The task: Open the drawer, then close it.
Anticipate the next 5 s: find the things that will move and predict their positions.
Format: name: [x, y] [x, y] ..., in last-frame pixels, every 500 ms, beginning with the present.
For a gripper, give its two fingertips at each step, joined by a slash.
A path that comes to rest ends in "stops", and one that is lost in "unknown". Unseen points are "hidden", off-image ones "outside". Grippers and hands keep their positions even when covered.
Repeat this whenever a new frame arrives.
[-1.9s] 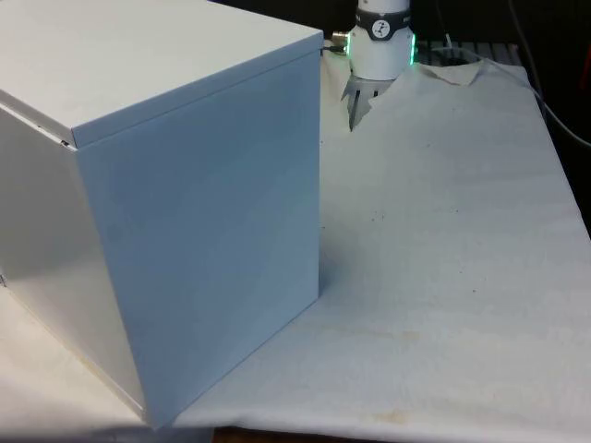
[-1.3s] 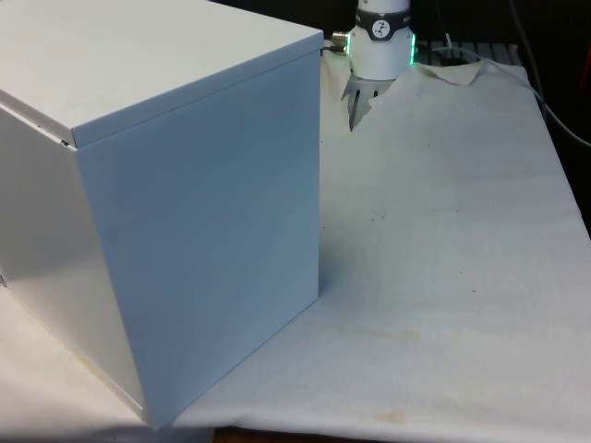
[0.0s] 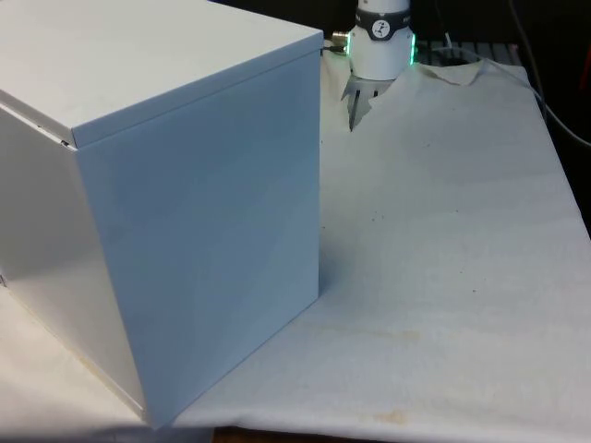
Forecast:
black robot gripper: outside [300, 7]/[338, 20] [277, 18]/[316, 31] [266, 23]/[303, 36] [254, 27]/[290, 41] [248, 30]/[278, 44] [250, 34]/[266, 41] [253, 36]/[260, 39] [257, 34]/[265, 38] [262, 33]/[269, 37] [269, 31]/[276, 34]

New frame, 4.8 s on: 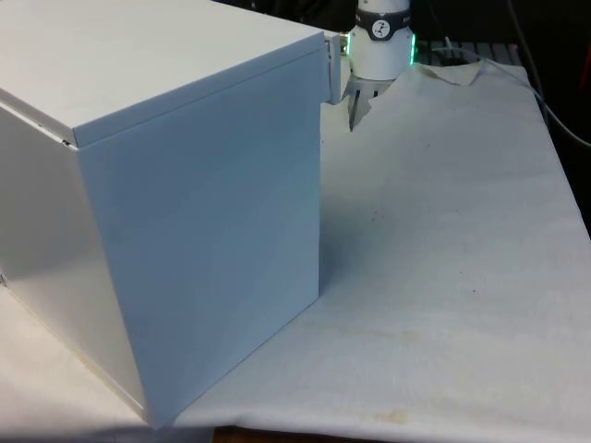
white drawer: [175, 76] [189, 70] [202, 64] [211, 59] [218, 55] [221, 55] [224, 55] [233, 53] [251, 48] [265, 42] [267, 42]
black robot gripper: [264, 32]/[272, 36] [275, 28]/[283, 32] [286, 25]/[294, 28] [295, 21]/[302, 24] [301, 17]/[308, 20] [302, 16]/[310, 20] [303, 16]/[311, 20] [308, 15]/[315, 19] [319, 13]/[326, 17] [329, 8]/[336, 12] [326, 7]/[344, 12]

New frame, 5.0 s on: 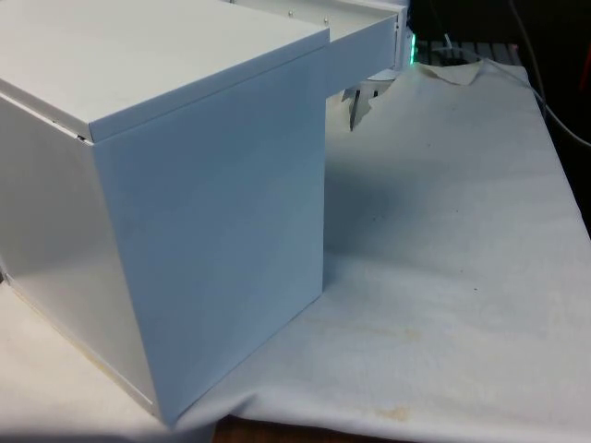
white drawer: [267, 42] [265, 54] [263, 66] stops
black robot gripper: [326, 7]/[344, 12] [316, 13]/[346, 17] [307, 19]/[349, 23] [319, 13]/[365, 18] [339, 14]/[385, 19] [346, 27]/[392, 33] [350, 44]/[394, 49] [353, 50]/[393, 55] [354, 54]/[391, 59] [360, 56]/[386, 59] [370, 56]/[379, 58]

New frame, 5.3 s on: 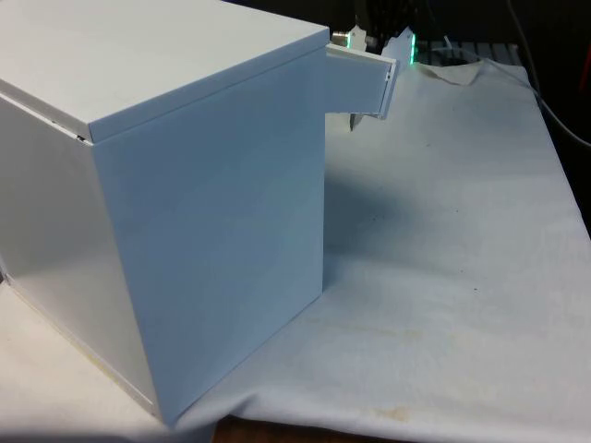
white drawer: [262, 68] [262, 68] [262, 68] [262, 68] [262, 68] [262, 68] [259, 68] [252, 65] [242, 60] [230, 58] [216, 60]
black robot gripper: [369, 56]/[378, 58] [365, 55]/[373, 58] [356, 54]/[365, 56] [344, 53]/[352, 55] [331, 51]/[339, 54] [319, 48]/[328, 52] [309, 43]/[317, 46] [299, 35]/[307, 39] [292, 28]/[300, 32] [285, 23]/[293, 26] [275, 21]/[283, 25]

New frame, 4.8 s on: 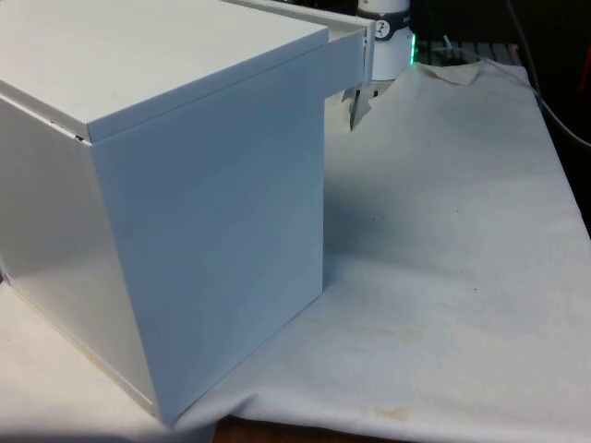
white drawer: [223, 58] [206, 63] [187, 69] hidden hidden hidden hidden hidden hidden hidden hidden
black robot gripper: [280, 20]/[288, 24] [267, 22]/[276, 26] [254, 25]/[262, 29] [245, 28]/[253, 32] [236, 30]/[247, 35] [228, 23]/[260, 34] [229, 11]/[267, 23] [233, 4]/[271, 14] [235, 0]/[273, 9] stops

